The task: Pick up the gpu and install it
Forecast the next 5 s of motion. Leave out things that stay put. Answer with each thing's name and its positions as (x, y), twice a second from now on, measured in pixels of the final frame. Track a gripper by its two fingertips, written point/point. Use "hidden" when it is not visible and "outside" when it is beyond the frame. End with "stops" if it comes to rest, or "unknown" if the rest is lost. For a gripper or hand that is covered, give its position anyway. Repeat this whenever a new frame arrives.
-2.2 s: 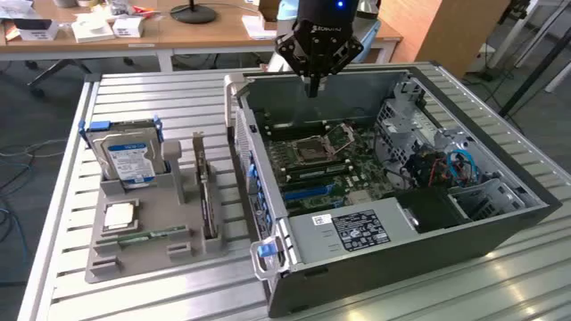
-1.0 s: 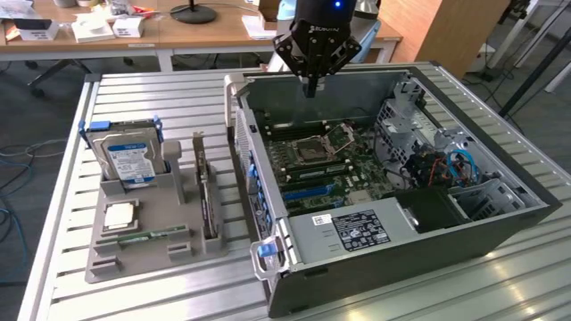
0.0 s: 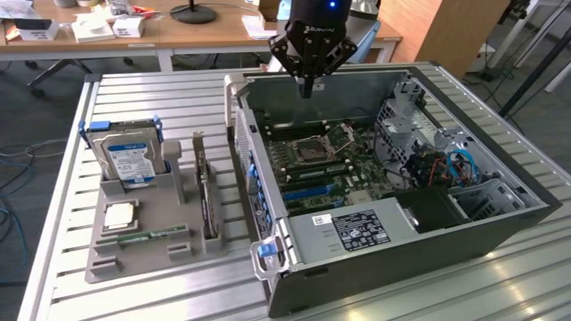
gripper: (302, 95)/(302, 95) (300, 95)/(300, 95) (298, 95)/(298, 95) (296, 95)/(296, 95) (293, 96)/(292, 96) (288, 96)/(288, 96) (284, 96)/(284, 96) (278, 97)/(278, 97) (272, 97)/(271, 97) (264, 98)/(264, 98) (256, 98)/(256, 98)

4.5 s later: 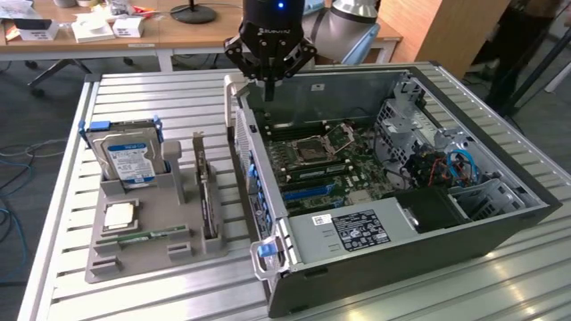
gripper: (264, 98)/(264, 98) (256, 98)/(256, 98) (248, 99)/(248, 99) (239, 99)/(239, 99) (230, 100)/(230, 100) (221, 101)/(221, 101) (213, 102)/(213, 102) (205, 102)/(205, 102) (199, 103)/(199, 103) stops

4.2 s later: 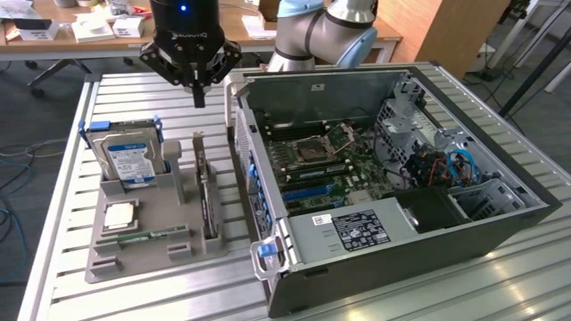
gripper: (197, 104)/(197, 104) (196, 104)/(196, 104) (195, 104)/(195, 104) (195, 107)/(195, 107) (195, 112)/(195, 112) (195, 116)/(195, 116) (195, 120)/(194, 120) (195, 125)/(194, 125) (195, 130)/(194, 130) stops

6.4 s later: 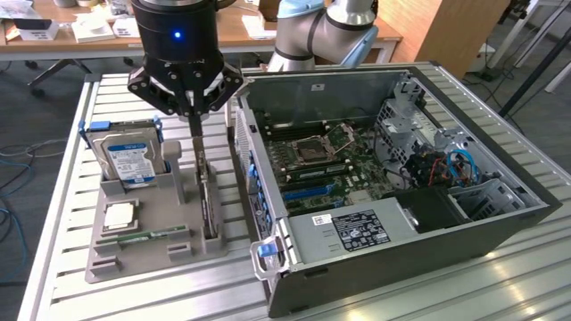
gripper: (194, 131)/(194, 131) (194, 132)/(194, 132) (194, 132)/(194, 133) (194, 133)/(194, 133) (197, 133)/(192, 133) (204, 133)/(185, 134) (206, 134)/(183, 136) (207, 139)/(183, 140) (207, 143)/(184, 145) (208, 147)/(185, 149) (208, 151)/(186, 153)

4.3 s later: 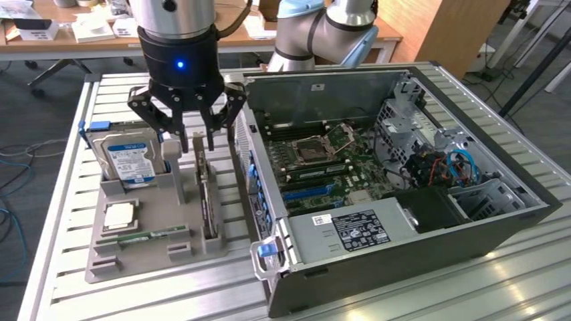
gripper: (208, 146)/(185, 148) (208, 150)/(186, 152) (208, 154)/(186, 156) (209, 158)/(187, 160) (209, 162)/(188, 164) (209, 163)/(188, 165) (210, 166)/(189, 167) (210, 169)/(189, 171) (211, 173)/(190, 175) (211, 177)/(191, 179) (211, 180)/(191, 182)

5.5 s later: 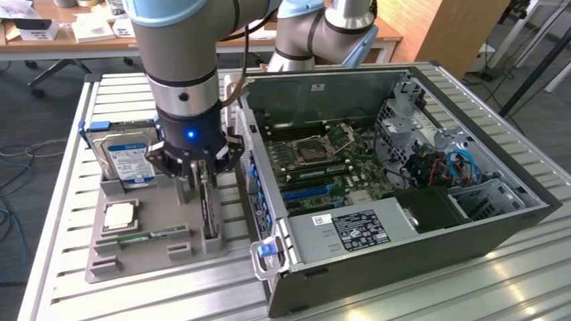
gripper: (212, 184)/(192, 186) (212, 187)/(193, 189) (212, 189)/(193, 191) (212, 190)/(193, 192) (212, 191)/(193, 193) (212, 192)/(192, 194) (212, 195)/(193, 197) stops

